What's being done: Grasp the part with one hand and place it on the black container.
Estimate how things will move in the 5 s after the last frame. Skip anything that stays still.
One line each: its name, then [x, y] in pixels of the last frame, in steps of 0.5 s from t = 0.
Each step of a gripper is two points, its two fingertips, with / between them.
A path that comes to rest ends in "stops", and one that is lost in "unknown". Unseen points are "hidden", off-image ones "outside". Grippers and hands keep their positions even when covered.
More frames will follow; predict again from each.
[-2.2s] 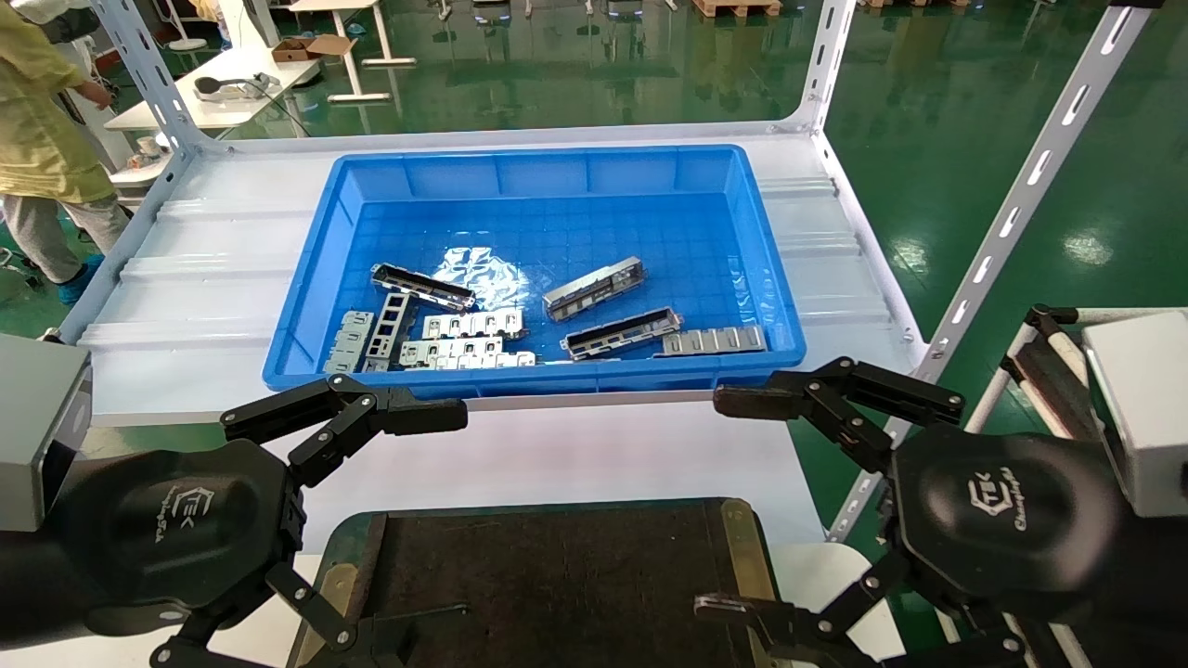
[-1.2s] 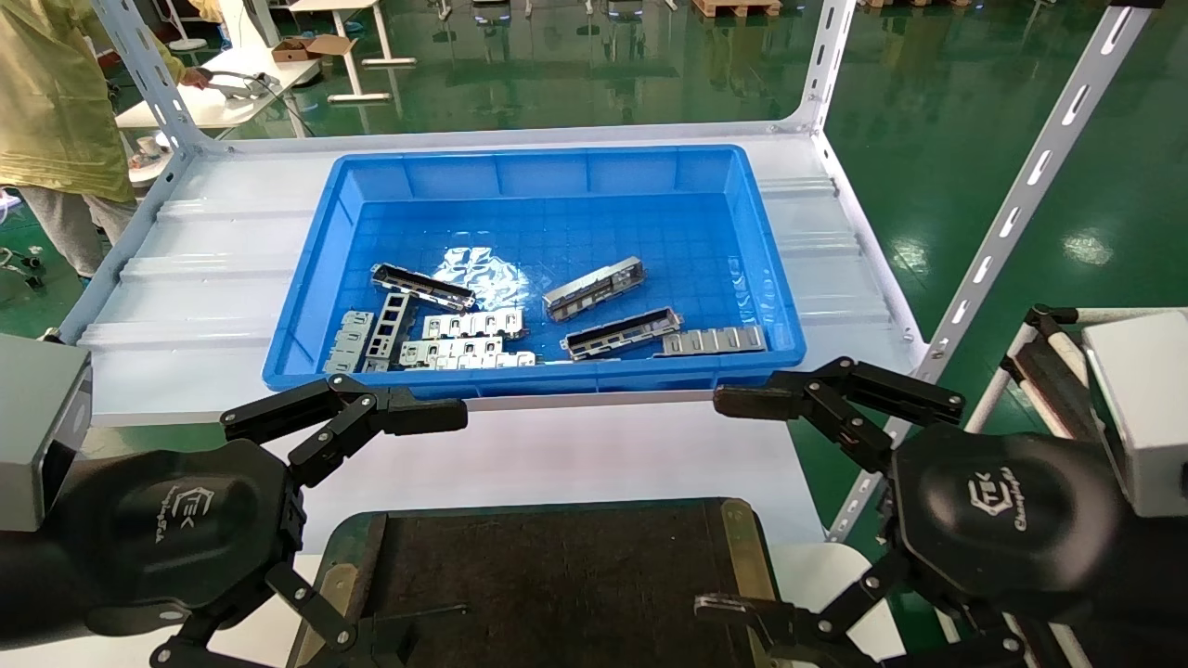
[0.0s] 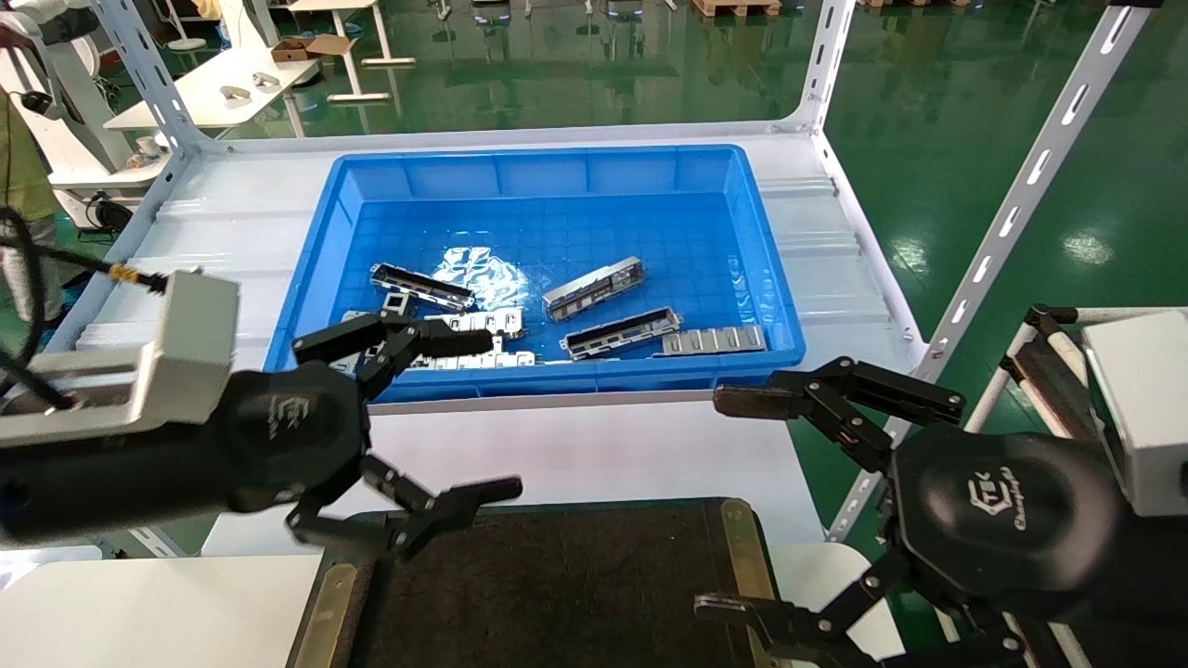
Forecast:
silver metal bracket: [594, 288] [594, 288] [594, 288] [594, 288] [594, 288] [594, 288] [597, 290] [592, 269] [603, 247] [630, 236] [660, 376]
robot's left gripper: [505, 463]/[483, 348] [556, 353]/[521, 276] [587, 299]/[546, 242] [586, 297]/[543, 247] [585, 297]/[542, 252] [581, 298]/[550, 267] [574, 297]/[561, 285] [566, 275]/[563, 272] [564, 209]/[562, 207] [588, 223]/[585, 220] [609, 362]/[607, 358]
robot's right gripper: [775, 589]/[776, 427] [775, 589]/[776, 427] [775, 589]/[776, 427] [775, 589]/[776, 427] [772, 586]/[774, 429] [759, 563]/[762, 442] [744, 524]/[747, 471] [742, 503]/[742, 490] stops

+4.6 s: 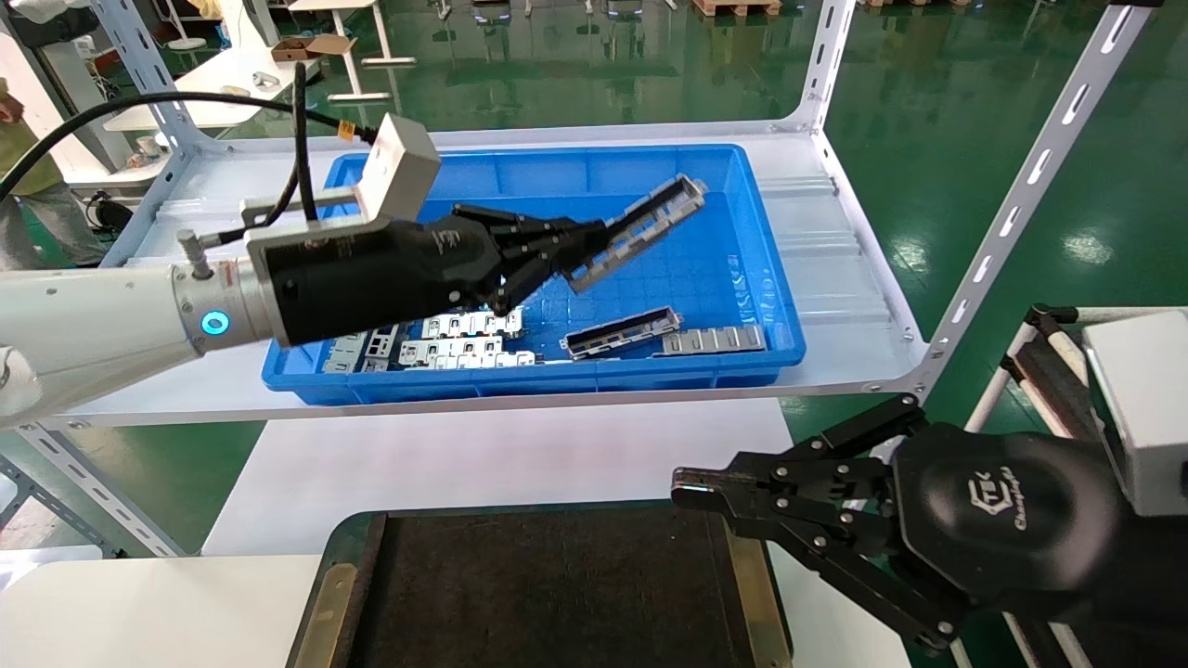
silver metal bracket: [635, 234] [666, 412] [639, 564] [597, 589] [578, 575] [571, 560] stops
robot's left gripper: [593, 241]/[591, 237] [610, 400]/[608, 396] [590, 558]/[588, 554] [565, 599]/[563, 597] [553, 579]/[550, 579] [552, 570]/[549, 570] [554, 571]/[551, 571] [552, 577]/[549, 577] [554, 573]/[548, 573] [556, 566]/[532, 563] [555, 604]/[510, 577]
robot's right gripper: [742, 500]/[742, 492] [742, 500]/[742, 492] [742, 500]/[742, 492] [742, 500]/[742, 492] [742, 500]/[742, 492] [742, 500]/[742, 492] [742, 500]/[742, 492] [742, 500]/[742, 492] [742, 508]/[743, 485] [748, 538]/[751, 460] [765, 574]/[768, 435]

